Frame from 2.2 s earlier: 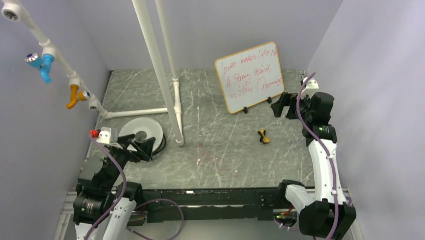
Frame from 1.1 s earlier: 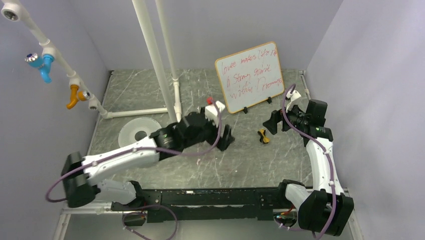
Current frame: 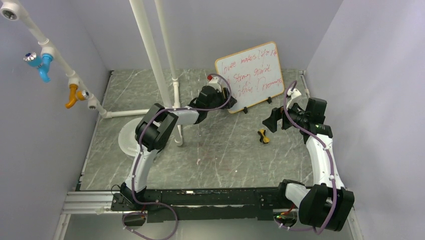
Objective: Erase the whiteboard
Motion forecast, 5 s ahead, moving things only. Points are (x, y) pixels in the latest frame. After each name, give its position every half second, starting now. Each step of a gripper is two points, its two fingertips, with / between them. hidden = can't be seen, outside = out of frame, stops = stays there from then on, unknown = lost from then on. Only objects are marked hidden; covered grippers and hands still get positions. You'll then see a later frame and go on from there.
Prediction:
yellow-framed whiteboard: (250, 78) (251, 74) (252, 69) (252, 73) (252, 106) (245, 108) (237, 103) (225, 105) (217, 113) (215, 118) (210, 120)
yellow and black eraser: (264, 137) (264, 137) (264, 137) (264, 137) (264, 137) (256, 133) (250, 130) stops
white pipe frame with taps: (117, 72) (116, 72) (115, 72) (113, 72) (108, 73) stops
robot's left gripper: (228, 100)/(236, 101) (237, 96)/(238, 96) (235, 91)/(235, 91) (231, 87)/(232, 87) (229, 121)/(229, 121) (220, 129)/(221, 129) (222, 110)/(222, 111) (207, 109)/(208, 109) (199, 123)/(200, 123) (197, 133)/(198, 133) (191, 135)/(192, 135)
robot's right gripper: (263, 121)/(278, 114) (263, 122)/(277, 114) (262, 123)/(276, 113) (260, 132)/(269, 116) (261, 146)/(268, 128) (261, 147)/(271, 133) (261, 143)/(271, 130) (260, 139)/(270, 130) (251, 128)/(259, 122) (248, 124)/(255, 118) (249, 126)/(255, 122)

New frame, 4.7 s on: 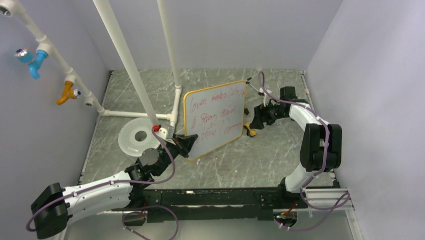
yellow-framed whiteboard: (214, 119) (207, 121) (206, 121) (227, 128) (243, 132) stops
yellow and black eraser: (250, 130) (250, 130) (251, 129) (238, 126) (225, 123) (219, 120) (221, 113) (220, 110) (222, 116) stops
robot's left gripper: (195, 134)/(196, 134) (189, 137)/(189, 137) (188, 139)/(189, 139) (204, 144)/(204, 144) (223, 145)/(223, 145) stops
robot's right gripper: (250, 127)/(258, 121) (246, 130)/(251, 127) (249, 129)/(250, 128) (253, 121)/(253, 120) (222, 127)/(222, 126) (223, 112)/(223, 111) (221, 116)/(221, 115) (222, 111)/(222, 110) (228, 112)/(229, 111) (225, 118)/(225, 118) (222, 125)/(222, 124)

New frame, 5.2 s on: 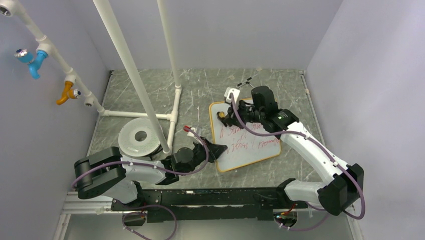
yellow and black eraser: (222, 119) (222, 121) (230, 110) (230, 111) (224, 118) (224, 116) (225, 114) (226, 113) (229, 117) (234, 114) (236, 111)
robot's right gripper: (224, 119)/(225, 119) (224, 122)/(225, 121) (231, 112)/(231, 112) (234, 109)/(234, 109) (225, 119)/(225, 119) (222, 120)/(222, 120) (232, 110)/(232, 110) (230, 111)/(230, 111) (230, 118)/(230, 118) (238, 111)/(239, 111) (237, 112)/(237, 111)

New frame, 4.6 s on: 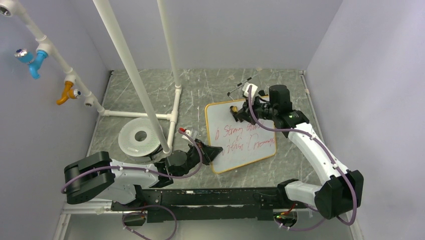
yellow and black eraser: (235, 113) (237, 111) (238, 109) (239, 109) (239, 110) (241, 108) (242, 107) (240, 110) stops
robot's right gripper: (236, 115)/(236, 114) (240, 108)/(240, 108) (234, 117)/(235, 117) (240, 110)/(240, 109) (242, 109)/(242, 108) (240, 111)/(240, 111) (243, 108)/(243, 108) (246, 106)/(247, 106) (241, 112)/(241, 111) stops

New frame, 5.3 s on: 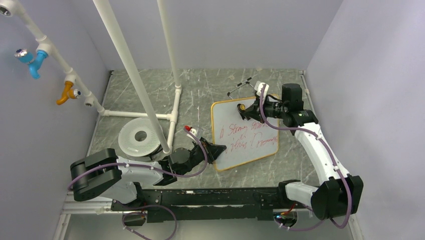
yellow and black eraser: (242, 111) (241, 115) (240, 117) (242, 115) (242, 109) (242, 114) (243, 110) (245, 106) (244, 109) (248, 104) (240, 110)
robot's right gripper: (243, 113)/(243, 112) (242, 116)/(242, 116) (242, 119)/(242, 118) (243, 117)/(244, 116) (242, 113)/(242, 112) (245, 114)/(245, 113) (245, 111)/(245, 110) (245, 109)/(245, 108) (242, 113)/(242, 112) (248, 105)/(249, 105) (240, 113)/(241, 112)

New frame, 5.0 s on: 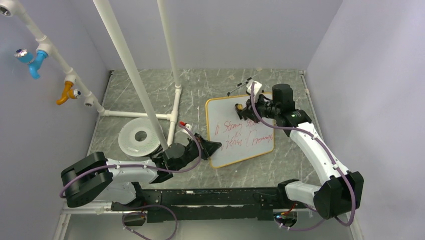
yellow and black eraser: (240, 111) (239, 111) (241, 110) (241, 110) (238, 113) (240, 112) (245, 106) (240, 110) (247, 105) (246, 106) (252, 102)
robot's right gripper: (241, 112)/(241, 111) (241, 113)/(241, 113) (243, 111)/(243, 111) (238, 116)/(238, 115) (238, 116)/(239, 115) (242, 112)/(243, 111) (242, 111)/(242, 110) (240, 112)/(240, 112) (246, 108)/(246, 108) (247, 107)/(248, 107) (250, 104)/(251, 103)

